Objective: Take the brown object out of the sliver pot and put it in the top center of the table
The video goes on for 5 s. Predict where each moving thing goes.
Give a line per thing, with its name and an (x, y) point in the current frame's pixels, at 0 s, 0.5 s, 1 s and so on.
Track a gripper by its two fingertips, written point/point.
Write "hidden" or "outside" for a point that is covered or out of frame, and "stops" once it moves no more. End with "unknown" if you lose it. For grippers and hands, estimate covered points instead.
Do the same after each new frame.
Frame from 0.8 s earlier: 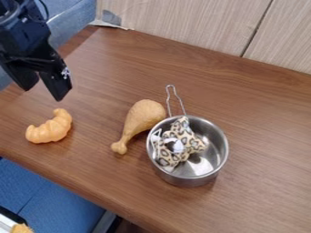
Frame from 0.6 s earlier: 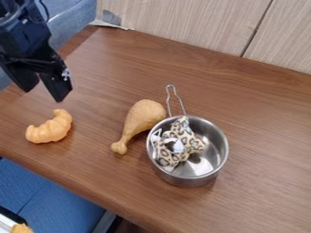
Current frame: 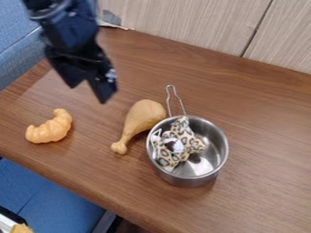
leopard-print plush toy: (177, 144) (177, 144) (177, 144) (180, 147) (180, 146) (180, 139) (182, 93) (184, 41) (179, 25) (176, 36) (173, 42)
black robot gripper: (73, 87)/(104, 103) (135, 101)/(165, 129) (157, 120)/(183, 152) (166, 131)/(185, 155) (171, 135)/(185, 155) (169, 128)/(182, 147) (172, 83)/(185, 99) (174, 33)/(187, 44) (170, 17)/(182, 26) (169, 28)/(179, 37) (162, 37)/(180, 50)

